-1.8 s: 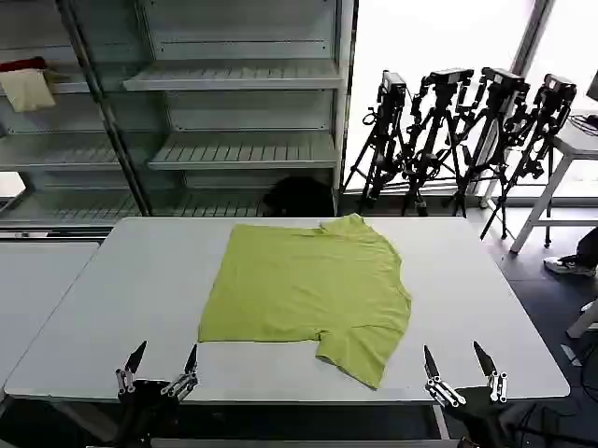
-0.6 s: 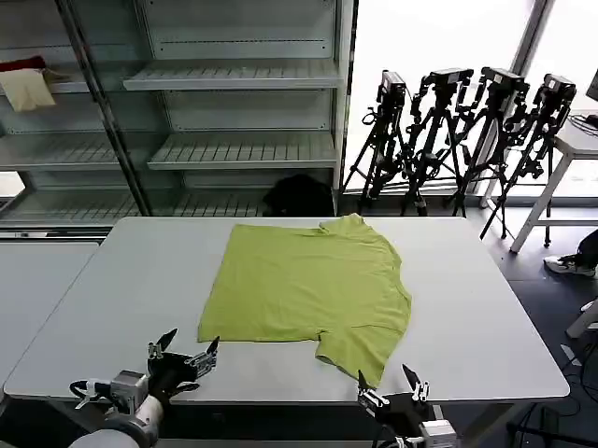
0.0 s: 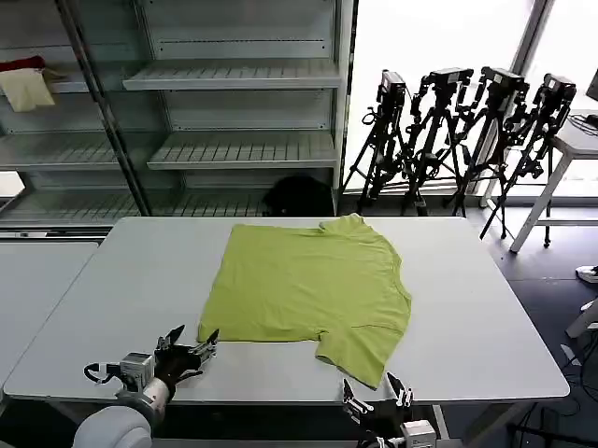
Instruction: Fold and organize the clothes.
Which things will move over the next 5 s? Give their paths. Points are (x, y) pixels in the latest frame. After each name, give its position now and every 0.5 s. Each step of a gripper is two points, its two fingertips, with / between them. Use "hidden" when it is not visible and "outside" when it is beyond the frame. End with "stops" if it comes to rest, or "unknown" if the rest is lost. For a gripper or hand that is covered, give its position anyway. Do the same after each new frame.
green T-shirt: (312, 292) (312, 292) (313, 291) (313, 288) (315, 279) (316, 270) (317, 264) stops
robot's left gripper: (189, 326)/(214, 328) (202, 334)/(210, 334) (206, 335)/(206, 335) (207, 334)/(207, 334) (206, 315)/(206, 315) (217, 281)/(217, 281) (225, 254)/(225, 254) (225, 248)/(225, 248) (225, 256)/(225, 256) (224, 263)/(224, 263) (204, 261)/(235, 265)
robot's right gripper: (347, 376)/(383, 370) (351, 376)/(380, 371) (371, 371)/(371, 371) (377, 357)/(377, 357) (389, 331)/(389, 331) (396, 291)/(396, 291) (394, 268)/(394, 268) (392, 245)/(392, 245) (394, 256)/(394, 256) (395, 279)/(395, 279) (389, 286)/(418, 277)

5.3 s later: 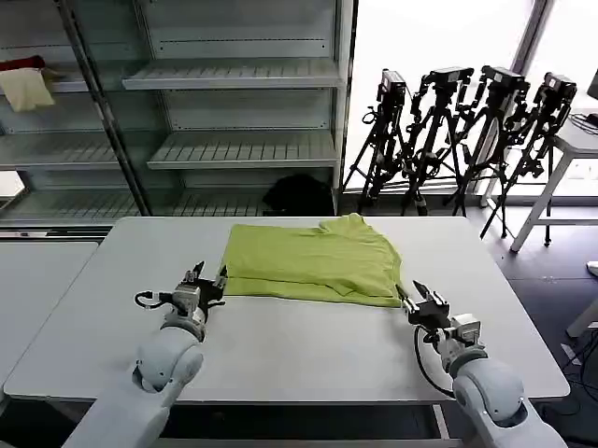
green T-shirt: (316, 262) (316, 262) (316, 262) (316, 262) (316, 262) (313, 267) (309, 274) (305, 283) (300, 293) (296, 304) (295, 308)
robot's left gripper: (198, 262)/(230, 267) (207, 270)/(237, 273) (207, 275)/(236, 277) (220, 281)/(231, 282) (225, 284)/(226, 284) (227, 282)/(227, 282) (215, 286)/(215, 286) (201, 312)/(201, 312) (191, 340)/(191, 340) (193, 343)/(193, 343) (195, 339)/(195, 339)
robot's right gripper: (396, 286)/(426, 280) (396, 297)/(427, 293) (386, 296)/(414, 291) (386, 300)/(407, 296) (401, 300)/(402, 300) (405, 295)/(405, 295) (410, 302)/(410, 302) (411, 339)/(411, 339) (416, 365)/(416, 365) (405, 347)/(436, 332) (396, 336)/(416, 327)

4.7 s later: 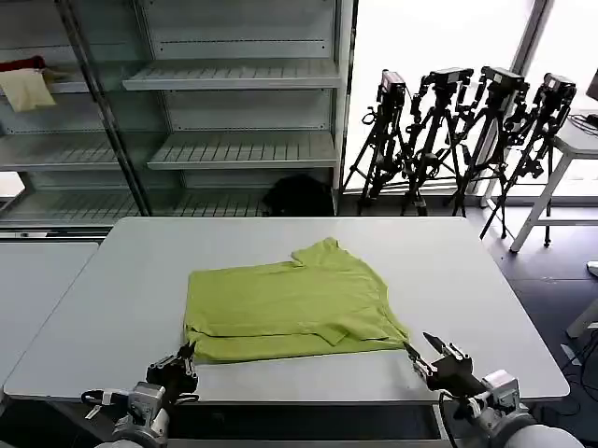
green T-shirt: (294, 308) (296, 308) (297, 307) (297, 315) (298, 329) stops
robot's left gripper: (193, 341)/(193, 341) (196, 338)/(196, 338) (195, 333)/(195, 333) (195, 344)/(195, 344) (183, 360)/(189, 362) (156, 358)/(196, 365) (178, 311)/(218, 319) (193, 277)/(226, 284) (193, 274)/(222, 279) (195, 280)/(215, 282) (203, 285)/(204, 285)
robot's right gripper: (403, 338)/(424, 328) (402, 335)/(402, 335) (402, 339)/(402, 339) (410, 352)/(410, 352) (402, 376)/(426, 362) (407, 364)/(440, 348) (406, 302)/(438, 291) (366, 256)/(393, 247) (334, 253)/(358, 244) (326, 261)/(348, 250) (333, 265)/(341, 260)

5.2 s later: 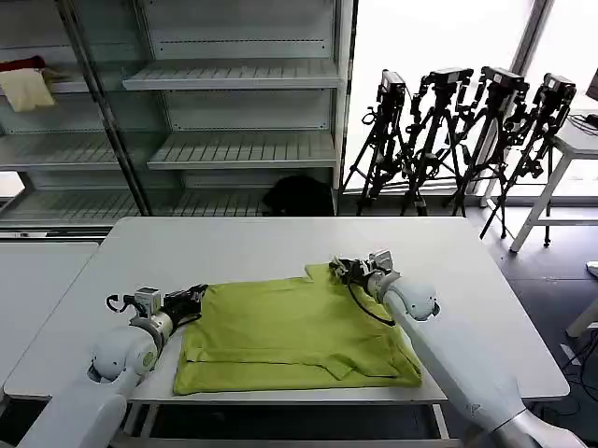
green T-shirt: (298, 332) (298, 331) (297, 329) (297, 329) (296, 334) (297, 345) (299, 351) stops
robot's left gripper: (204, 286)/(204, 286) (204, 282)/(204, 282) (206, 273)/(206, 273) (209, 276)/(209, 276) (199, 285)/(199, 285) (194, 309)/(194, 309) (197, 329)/(197, 329) (198, 329)/(198, 329) (183, 325)/(215, 338) (170, 317)/(204, 330) (166, 325)/(202, 331)
robot's right gripper: (335, 266)/(340, 263) (340, 261)/(340, 261) (342, 252)/(342, 252) (359, 258)/(359, 258) (365, 274)/(365, 274) (370, 295)/(370, 295) (375, 314)/(375, 314) (380, 321)/(380, 321) (374, 329)/(405, 316) (381, 326)/(415, 315) (393, 325)/(428, 314)

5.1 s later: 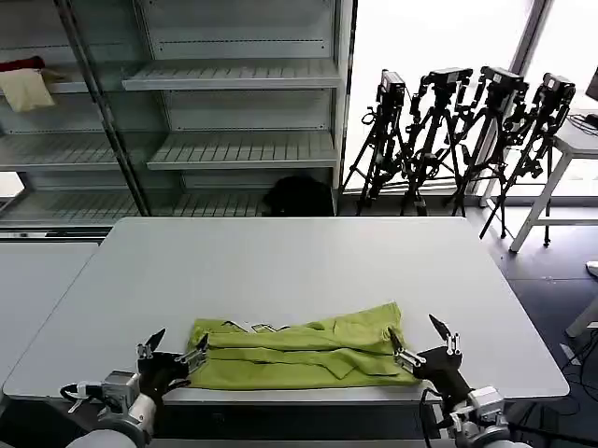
green T-shirt: (299, 353) (300, 353) (301, 353) (296, 351) (252, 342) (189, 333) (221, 335) (232, 337) (237, 338) stops
robot's left gripper: (168, 328)/(204, 331) (179, 339)/(213, 334) (199, 339)/(203, 338) (207, 340)/(207, 340) (158, 313)/(158, 313) (86, 295)/(86, 295) (190, 290)/(190, 290) (248, 306)/(281, 312) (264, 304)/(300, 316) (194, 294)/(232, 301) (168, 324)/(202, 322)
robot's right gripper: (394, 323)/(429, 313) (410, 315)/(445, 307) (425, 311)/(460, 304) (428, 308)/(463, 301) (424, 306)/(459, 300) (421, 303)/(456, 297) (418, 304)/(453, 298) (417, 303)/(451, 297) (414, 304)/(449, 298) (419, 298)/(455, 292) (421, 298)/(456, 293)

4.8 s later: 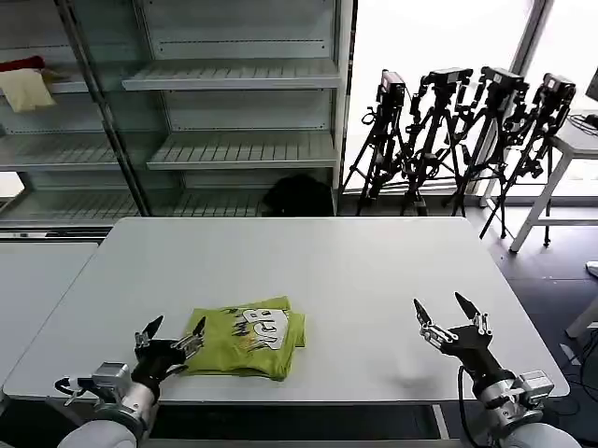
green T-shirt: (241, 339) (241, 339) (245, 338) (223, 328) (164, 304) (114, 265) (187, 300) (216, 315) stops
robot's left gripper: (165, 313)/(201, 314) (179, 333)/(210, 329) (199, 332)/(210, 329) (213, 335)/(213, 335) (169, 307)/(169, 307) (118, 250)/(119, 251) (218, 249)/(251, 270) (207, 209)/(249, 227) (181, 258)/(223, 272) (182, 281)/(222, 293) (191, 290)/(230, 304)
robot's right gripper: (420, 297)/(456, 291) (421, 298)/(456, 292) (420, 300)/(456, 294) (418, 298)/(453, 292) (413, 293)/(448, 287) (413, 291)/(448, 285) (406, 290)/(442, 283) (396, 288)/(431, 282) (333, 292)/(363, 287) (263, 309)/(293, 303) (256, 316)/(274, 311)

